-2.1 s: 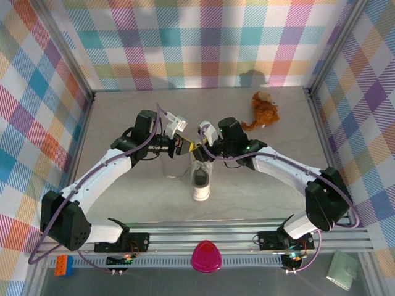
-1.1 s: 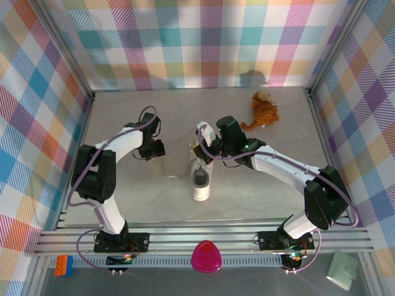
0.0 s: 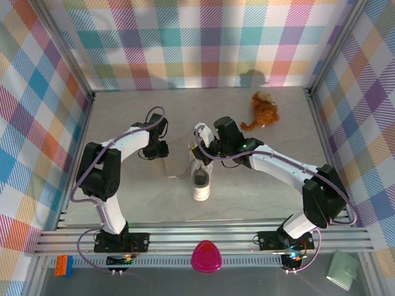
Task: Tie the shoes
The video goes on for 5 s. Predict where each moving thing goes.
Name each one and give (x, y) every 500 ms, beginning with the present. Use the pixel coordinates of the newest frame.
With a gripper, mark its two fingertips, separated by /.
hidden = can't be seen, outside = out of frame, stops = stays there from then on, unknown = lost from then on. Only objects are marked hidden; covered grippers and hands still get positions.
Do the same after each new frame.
cream shoelace: (188, 166) (188, 165) (189, 163) (191, 158) (200, 163) (204, 162) (205, 165) (206, 168) stops
robot's left gripper: (157, 157)/(163, 156) (161, 160)/(162, 160) (161, 134)/(161, 134) (164, 117)/(164, 117) (210, 158)/(210, 158) (246, 176)/(246, 176) (250, 178)/(253, 186) (202, 142)/(212, 152) (172, 133)/(180, 134) (185, 138)/(190, 139) (186, 141)/(186, 141)

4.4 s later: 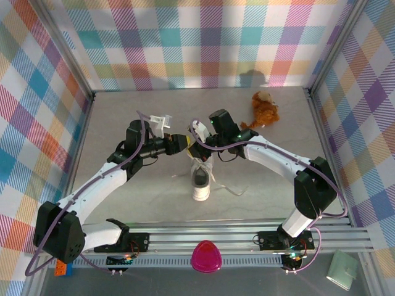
robot's left gripper: (184, 138)/(189, 139) (188, 140)/(188, 140) (182, 152)/(182, 152) (179, 157)/(180, 157) (177, 159)/(177, 159) (173, 162)/(178, 163) (195, 158)/(197, 164) (203, 162)/(203, 168) (202, 164)/(202, 169) (202, 165)/(202, 165) (199, 159)/(199, 159)
robot's right gripper: (188, 151)/(188, 151) (188, 154)/(192, 149) (198, 156)/(204, 153) (201, 158)/(202, 158) (205, 153)/(205, 153) (205, 155)/(205, 155) (205, 153)/(206, 153) (202, 153)/(203, 153) (201, 153)/(202, 153) (202, 153)/(202, 153) (205, 152)/(205, 152)

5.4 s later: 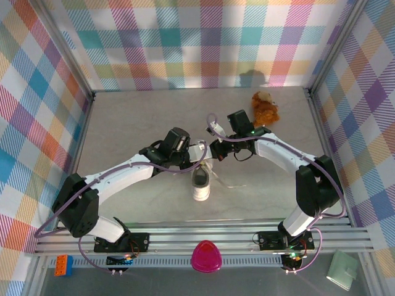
robot's left gripper: (199, 153)/(201, 160) (198, 153)/(200, 161) (199, 155)/(200, 160) (201, 158)/(201, 158) (200, 159)/(200, 159) (200, 159)/(200, 160) (200, 159)/(201, 159) (200, 159)/(200, 160) (200, 160)/(200, 160) (198, 158)/(199, 162) (184, 145)/(191, 154)
robot's right gripper: (205, 153)/(205, 153) (203, 154)/(203, 154) (202, 157)/(202, 157) (201, 160)/(201, 159) (208, 159)/(211, 156) (206, 155)/(209, 155) (204, 156)/(205, 156) (202, 160)/(204, 160) (201, 160)/(202, 160) (201, 161)/(202, 161) (204, 159)/(205, 159)

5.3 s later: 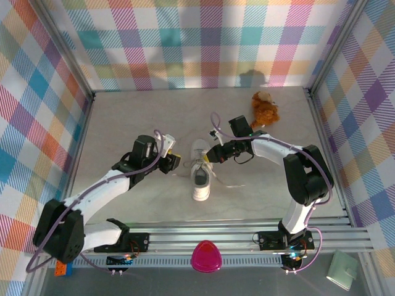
robot's left gripper: (171, 152)/(180, 157) (182, 161)/(189, 165) (187, 162)/(190, 163) (183, 152)/(183, 152) (215, 170)/(215, 170) (229, 176)/(229, 176) (203, 149)/(222, 164) (163, 142)/(182, 140) (173, 152)/(185, 149) stops
robot's right gripper: (205, 159)/(205, 159) (206, 159)/(206, 159) (206, 158)/(206, 158) (207, 154)/(207, 154) (197, 147)/(197, 147) (190, 146)/(190, 146) (188, 141)/(193, 137) (214, 159)/(220, 156) (212, 173)/(217, 172) (213, 175)/(219, 174) (217, 174)/(222, 176)

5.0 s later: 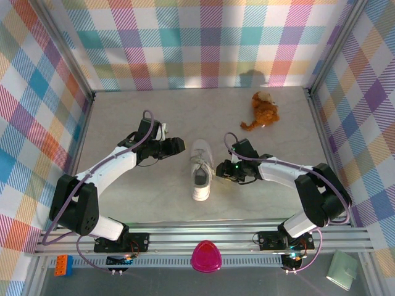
white sneaker: (201, 170) (201, 169) (197, 169) (193, 167) (189, 165) stops
cream shoelace: (202, 165) (202, 164) (199, 163) (194, 161) (189, 159) stops
robot's left gripper: (174, 151)/(184, 147) (174, 152)/(183, 148) (174, 156)/(183, 152) (174, 164)/(181, 160) (175, 164)/(181, 160) (170, 157)/(177, 154) (168, 158)/(173, 153) (175, 155)/(179, 150) (178, 156)/(180, 153) (176, 147)/(176, 146) (172, 147)/(173, 146)
robot's right gripper: (217, 174)/(222, 177) (212, 175)/(217, 178) (207, 175)/(213, 180) (200, 172)/(205, 176) (197, 171)/(197, 171) (204, 162)/(204, 162) (209, 168)/(211, 167) (207, 173)/(209, 172) (205, 174)/(209, 172) (204, 175)/(208, 170) (197, 168)/(201, 164)

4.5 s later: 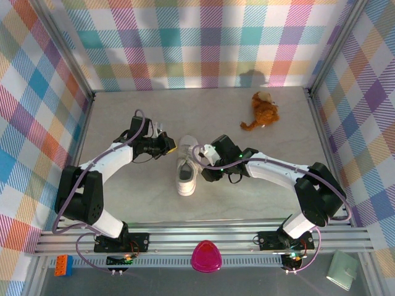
robot's left gripper: (176, 147)/(176, 146) (172, 147)/(173, 146) (173, 149)/(173, 149) (173, 148)/(173, 148) (172, 149)/(172, 149) (169, 146)/(169, 146) (160, 149)/(161, 149) stops
robot's right gripper: (204, 175)/(208, 170) (197, 168)/(201, 164) (203, 178)/(208, 175) (189, 165)/(193, 161) (193, 164)/(193, 164) (199, 163)/(199, 163) (202, 163)/(202, 162) (202, 165)/(206, 160) (205, 178)/(210, 172) (201, 183)/(206, 176) (203, 173)/(203, 173)

